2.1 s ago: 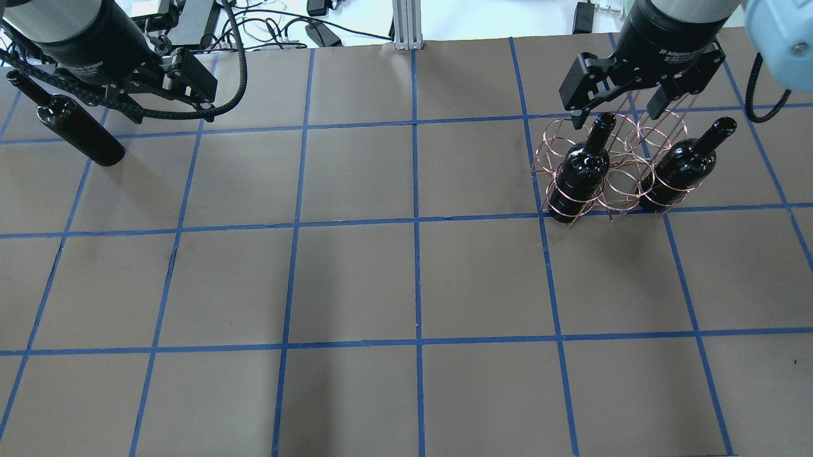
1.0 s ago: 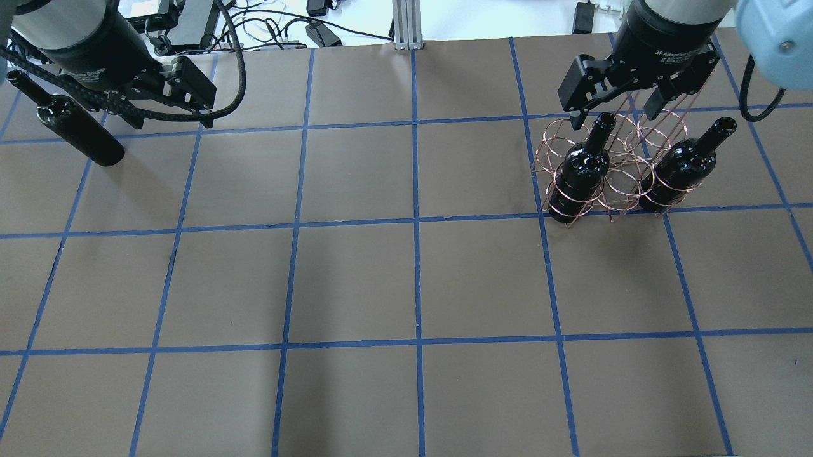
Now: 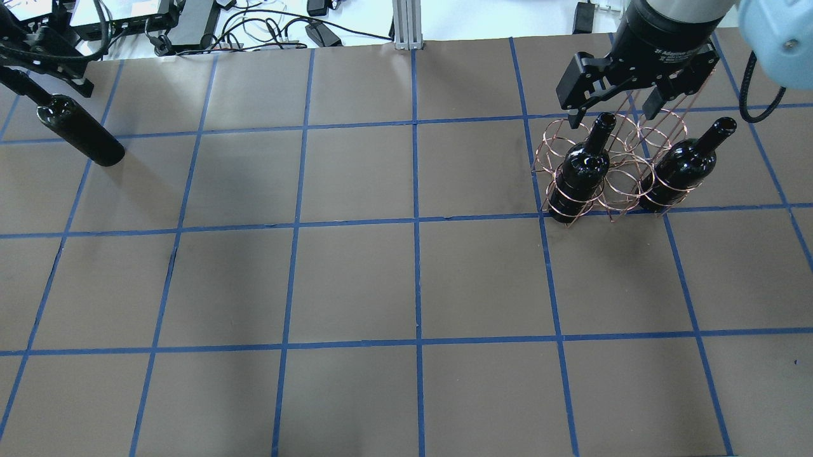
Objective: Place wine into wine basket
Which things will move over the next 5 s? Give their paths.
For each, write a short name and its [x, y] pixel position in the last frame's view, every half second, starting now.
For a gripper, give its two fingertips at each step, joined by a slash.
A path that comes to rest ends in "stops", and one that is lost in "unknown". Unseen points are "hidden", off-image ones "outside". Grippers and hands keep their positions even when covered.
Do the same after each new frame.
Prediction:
dark wine bottle: [75, 126] [75, 126] [75, 126] [75, 126] [75, 126] [74, 126] [74, 126] [73, 126] [77, 124] [130, 130] [207, 155]
robot's left gripper: [28, 91]/[89, 92] outside/[36, 77] outside/[30, 83] [1, 79]/[45, 84] [7, 80]/[47, 85] [14, 83]/[50, 87] [26, 89]/[49, 91] [30, 90]/[46, 92] [25, 88]/[41, 90] [82, 83]/[99, 82] [185, 120]/[203, 118]

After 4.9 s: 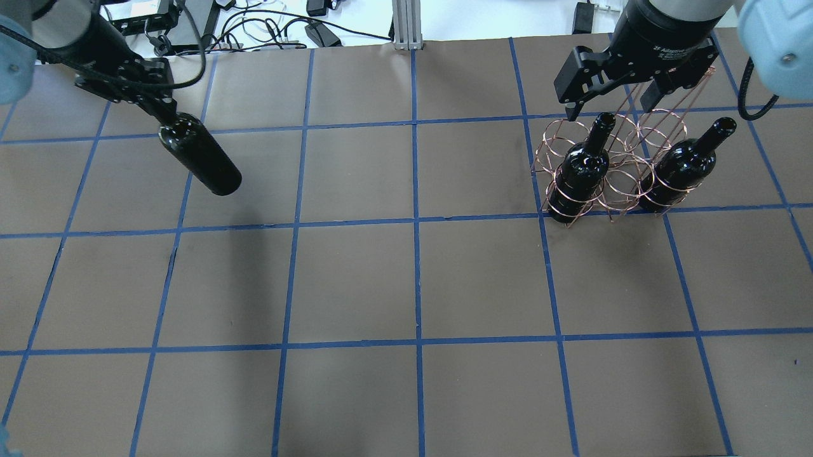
dark wine bottle: [194, 149] [243, 173] [280, 193] [292, 204] [296, 211] stops
robot's left gripper: [156, 110]/[174, 108] [231, 140]/[250, 140] [258, 159]/[277, 160] [270, 171]/[288, 172] [274, 178]/[292, 179] [262, 175]/[298, 178] [231, 153]/[287, 156] [146, 107]/[206, 103] [57, 116]/[117, 109] [48, 123]/[108, 115] [49, 124]/[109, 117]
robot's right gripper: [573, 115]/[643, 107] [572, 115]/[642, 108] [571, 115]/[641, 107] [571, 116]/[641, 108] [571, 116]/[641, 108] [571, 116]/[641, 108] [563, 114]/[633, 107] [488, 132]/[556, 129] [399, 126]/[465, 135] [310, 151]/[374, 165] [245, 173]/[305, 191]

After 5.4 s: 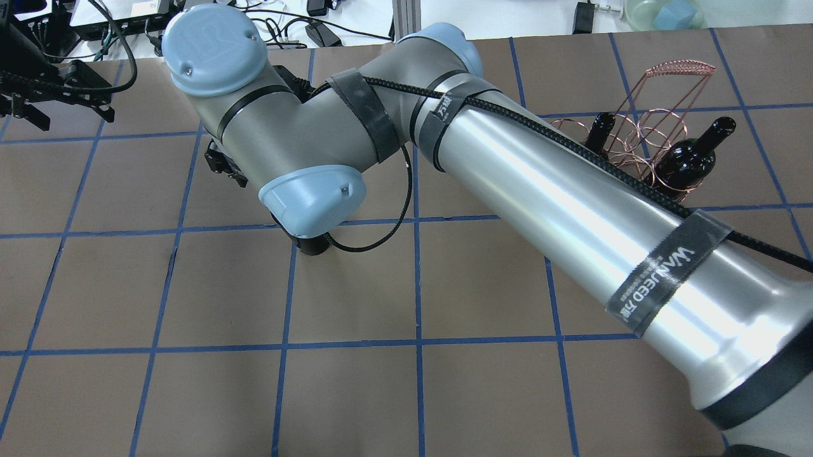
dark wine bottle: [299, 216] [299, 216] [299, 216] [299, 216] [299, 216] [297, 216] [293, 215] [284, 209] [297, 198] [382, 189] [506, 181]
robot's left gripper: [50, 125]/[110, 117] [52, 125]/[111, 117] [57, 125]/[115, 117] [58, 125]/[116, 117] [58, 126]/[116, 117] [58, 127]/[116, 118] [59, 127]/[117, 118] [59, 127]/[117, 118] [59, 127]/[117, 118] [61, 126]/[118, 117] [100, 113]/[158, 106]
robot's right gripper: [250, 181]/[306, 197] [264, 171]/[316, 185] [269, 172]/[315, 186] [267, 172]/[310, 187] [265, 176]/[301, 189] [269, 180]/[297, 191] [274, 184]/[296, 192] [273, 182]/[292, 189] [275, 171]/[295, 177] [353, 149]/[375, 154] [493, 132]/[520, 136]

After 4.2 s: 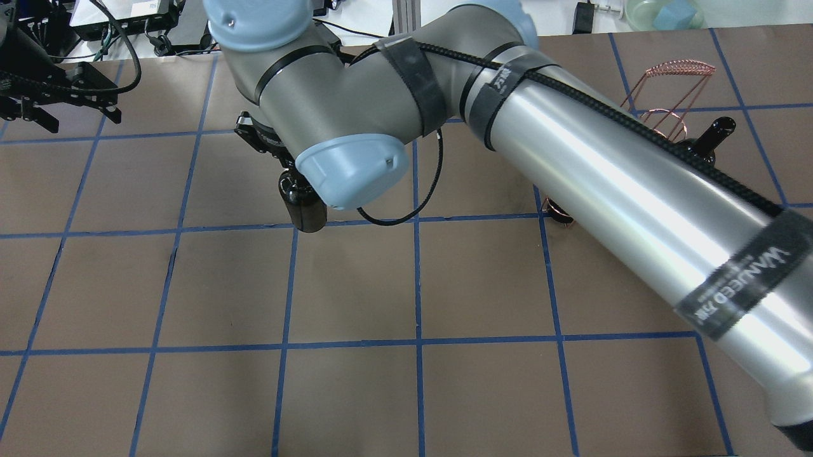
dark wine bottle: [301, 194] [424, 186] [547, 178] [658, 168] [686, 134] [671, 112] [663, 116] [658, 121] [654, 126] stops
robot's left gripper: [59, 127]/[117, 118] [67, 124]/[125, 115] [118, 110]/[176, 103] [147, 100]/[207, 97] [144, 121]/[207, 119] [143, 129]/[207, 126] [148, 134]/[210, 131] [151, 137]/[212, 135] [150, 136]/[211, 134] [143, 132]/[205, 130] [140, 132]/[201, 129]
robot's right gripper: [291, 163]/[312, 169] [395, 142]/[419, 147] [544, 127]/[572, 130] [676, 110]/[707, 109] [717, 76]/[746, 73] [698, 58]/[724, 55] [688, 61]/[713, 58] [685, 73]/[708, 70] [682, 79]/[705, 75] [676, 79]/[699, 76] [676, 81]/[699, 78]

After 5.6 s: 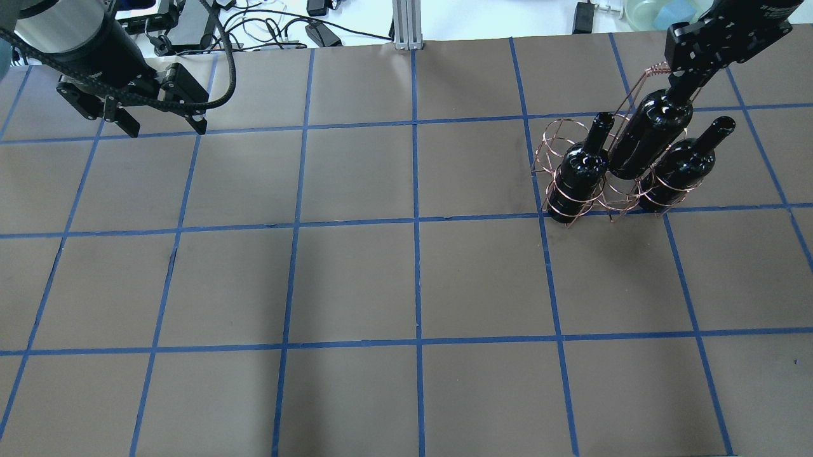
robot's left gripper: [140, 132]/[202, 129] [146, 138]/[207, 136] [124, 140]/[188, 139] [112, 133]/[180, 132] [127, 134]/[193, 131] [142, 139]/[207, 134] [140, 146]/[206, 141] [137, 150]/[203, 145] stops

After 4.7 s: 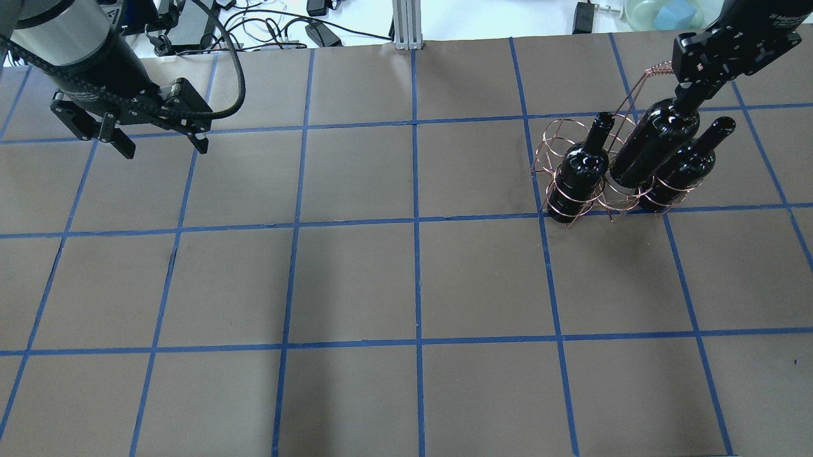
dark wine bottle: [658, 137] [655, 141] [650, 147] [643, 157] [637, 167] stops
robot's right gripper: [685, 95]/[708, 93] [682, 97]/[705, 95] [675, 104]/[697, 102] [664, 112]/[685, 110] [653, 125]/[673, 124] [654, 133]/[674, 131] [653, 99]/[712, 94] [634, 83]/[705, 76] [593, 99]/[668, 94] [593, 105]/[670, 101] [591, 106]/[667, 102]

